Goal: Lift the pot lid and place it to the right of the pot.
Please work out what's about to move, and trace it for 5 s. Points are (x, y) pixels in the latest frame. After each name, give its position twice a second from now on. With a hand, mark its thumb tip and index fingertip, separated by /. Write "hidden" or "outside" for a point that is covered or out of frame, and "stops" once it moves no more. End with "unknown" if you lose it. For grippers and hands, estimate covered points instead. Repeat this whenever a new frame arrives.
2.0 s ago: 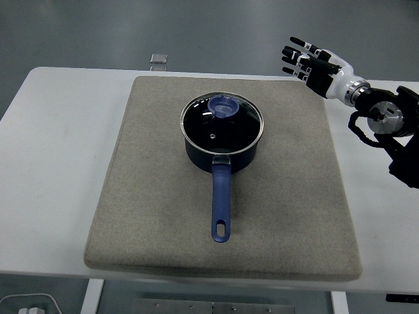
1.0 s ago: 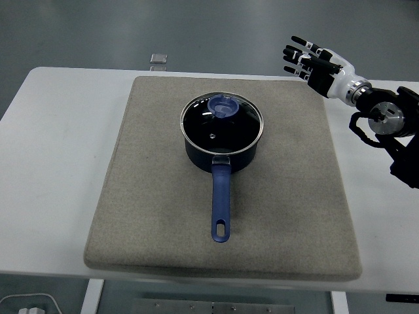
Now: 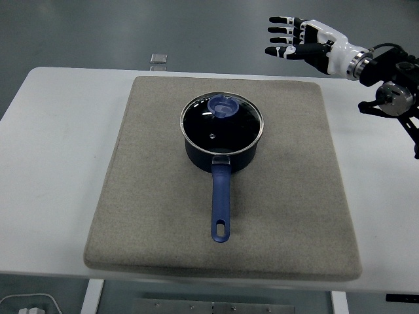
white and black five-fingered robot hand: (266, 50)/(270, 20) (259, 83)/(248, 45) (242, 95)/(216, 57) (245, 107)/(205, 80) (242, 116)/(199, 93) (244, 117)/(201, 96) (241, 118)/(198, 96) (240, 120)/(198, 99) (240, 116)/(198, 99) (238, 116)/(202, 100) (237, 117)/(204, 101)

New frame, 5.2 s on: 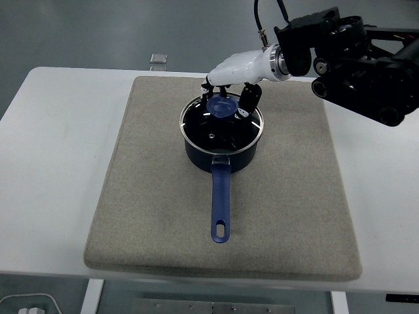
glass pot lid with blue knob: (222, 123) (221, 123) (222, 117) (237, 103) (265, 93) (284, 94) (299, 108) (303, 133) stops
white and black five-fingered robot hand: (237, 117)/(204, 101) (236, 117)/(203, 102) (237, 111)/(204, 96) (250, 97)/(220, 81) (276, 87)/(251, 68) (295, 88)/(273, 69) (308, 100)/(288, 81) (314, 91)/(302, 85) (287, 77)/(275, 64) (274, 51)/(268, 27) (293, 35)/(295, 13)

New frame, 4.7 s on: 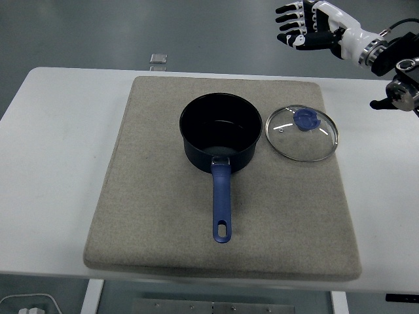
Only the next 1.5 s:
white and black five-fingered robot hand: (278, 37)/(276, 11) (303, 34)/(308, 14) (297, 49)/(310, 23) (301, 43)/(316, 20)

